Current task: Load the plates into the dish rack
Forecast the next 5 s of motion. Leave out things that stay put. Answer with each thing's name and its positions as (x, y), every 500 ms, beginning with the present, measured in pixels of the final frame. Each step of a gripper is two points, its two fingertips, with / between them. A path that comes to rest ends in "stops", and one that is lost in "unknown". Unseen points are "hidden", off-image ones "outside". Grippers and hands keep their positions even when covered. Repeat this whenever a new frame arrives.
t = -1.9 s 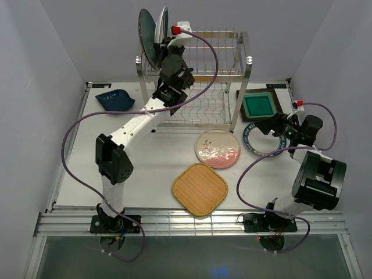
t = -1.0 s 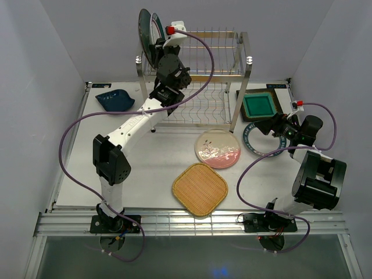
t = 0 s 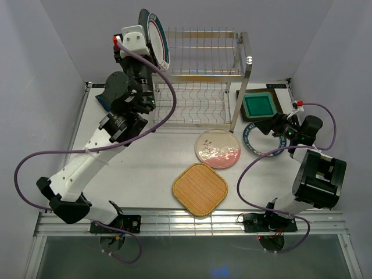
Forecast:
robot's left gripper: (134, 42)/(146, 40) (126, 55)/(139, 54) (97, 77)/(107, 71) (94, 118)/(97, 108) (102, 124)/(103, 114) (102, 116)/(102, 105) (113, 119)/(114, 107) (113, 121)/(113, 109) (113, 117)/(113, 108) (114, 114)/(114, 112) (116, 119)/(116, 119)

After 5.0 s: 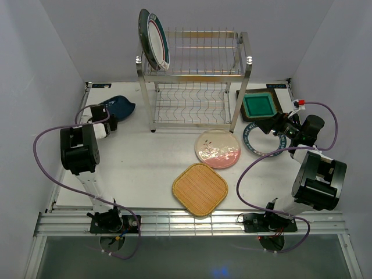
dark blue leaf-shaped plate: (117, 108) (116, 108) (112, 102) (112, 110) (112, 108) (119, 104) (125, 98) (127, 92) (128, 89) (146, 92) (177, 98)
robot's left gripper: (117, 120)/(117, 120) (115, 122)/(115, 122) (110, 116)/(110, 116) (107, 125)/(107, 125) (105, 124)/(105, 124) (110, 117)/(110, 117) (117, 113)/(117, 113) (117, 107)/(117, 107) (118, 105)/(118, 105) (132, 105)/(132, 105) (164, 110)/(164, 110)
robot's right gripper: (256, 121)/(266, 120) (256, 121)/(266, 121) (256, 121)/(265, 121) (256, 121)/(265, 121) (256, 121)/(266, 121) (257, 121)/(266, 121) (257, 121)/(266, 121) (257, 121)/(266, 121) (254, 121)/(265, 119) (247, 123)/(259, 114) (245, 125)/(258, 114)

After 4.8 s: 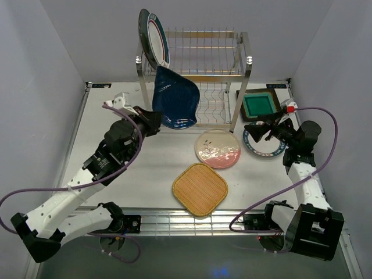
dark blue leaf-shaped plate: (176, 99) (181, 96) (193, 97) (199, 90) (197, 64) (192, 39) (168, 17) (169, 16) (164, 18) (170, 27) (168, 30)
robot's left gripper: (159, 111)/(159, 111) (167, 109)/(167, 109) (177, 107)/(177, 107) (186, 105)/(186, 105) (176, 84)/(176, 84) (187, 64)/(187, 64) (159, 39)/(159, 39) (159, 29)/(159, 29) (156, 30)/(156, 30) (161, 37)/(161, 37) (160, 40)/(160, 40)
robot's right gripper: (245, 125)/(258, 116) (245, 123)/(256, 110) (249, 105)/(259, 94) (245, 114)/(253, 103) (241, 128)/(249, 116) (240, 131)/(250, 120) stops

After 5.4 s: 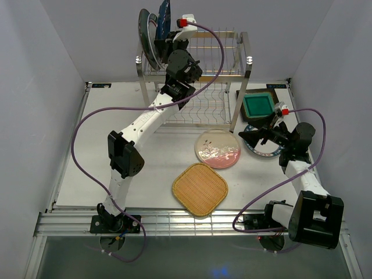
dark blue leaf-shaped plate: (163, 30) (164, 33) (162, 30) (164, 29) (166, 31) (168, 36) (167, 40) stops
robot's left gripper: (156, 40)/(156, 40) (159, 44)/(159, 44) (157, 42)/(157, 42) (156, 41)/(156, 41) (162, 44)/(162, 44) (161, 48)/(161, 48) (158, 47)/(163, 46) (155, 44)/(166, 41) (151, 46)/(177, 38) (147, 100)/(175, 95) (165, 140)/(187, 141)
robot's right gripper: (239, 132)/(248, 122) (239, 132)/(248, 122) (239, 132)/(248, 122) (239, 132)/(248, 123) (239, 132)/(248, 123) (239, 133)/(248, 123) (240, 133)/(248, 123) (240, 132)/(248, 123) (240, 132)/(248, 123) (240, 133)/(247, 124) (233, 134)/(240, 123)

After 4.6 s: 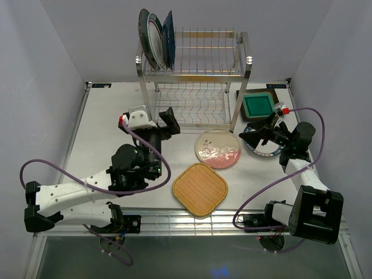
square woven bamboo plate: (200, 189) (200, 189) (200, 189) (200, 189) (200, 189) (200, 189) (202, 191) (208, 195) (211, 192) (211, 187) (211, 186)
robot's left gripper: (145, 111)/(171, 107) (166, 144)/(188, 144) (164, 154)/(185, 155) (163, 155)/(183, 155) (162, 155)/(182, 155) (160, 155)/(181, 155) (160, 156)/(180, 156) (158, 157)/(178, 156) (169, 166)/(186, 168) (177, 171)/(193, 174) (185, 175)/(195, 178)
robot's right gripper: (240, 133)/(247, 124) (230, 137)/(237, 126) (218, 155)/(224, 144) (214, 167)/(218, 156) (211, 173)/(214, 161) (208, 176)/(210, 165) (206, 170)/(207, 165) (205, 171)/(205, 170) (207, 168)/(207, 168) (208, 160)/(208, 159) (208, 159)/(208, 158)

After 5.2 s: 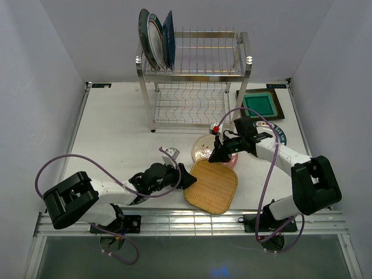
square woven bamboo plate: (211, 186) (211, 186) (210, 187) (207, 188) (201, 187) (198, 187) (198, 188) stops
robot's left gripper: (188, 176)/(196, 178) (193, 177)/(195, 178) (194, 178)/(195, 179) (190, 178)/(191, 178) (185, 174)/(186, 175) (183, 175)/(184, 175) (184, 176)/(186, 176) (185, 177)/(186, 177) (190, 178)/(193, 180) (193, 180)/(194, 180) (188, 175)/(189, 176)
robot's right gripper: (208, 160)/(208, 159) (208, 160)/(208, 159) (208, 160)/(209, 160) (208, 163)/(209, 156) (210, 163)/(212, 151) (210, 169)/(210, 156) (208, 172)/(207, 161) (207, 170)/(206, 169) (207, 169)/(207, 168) (208, 168)/(208, 167) (209, 168)/(210, 155)

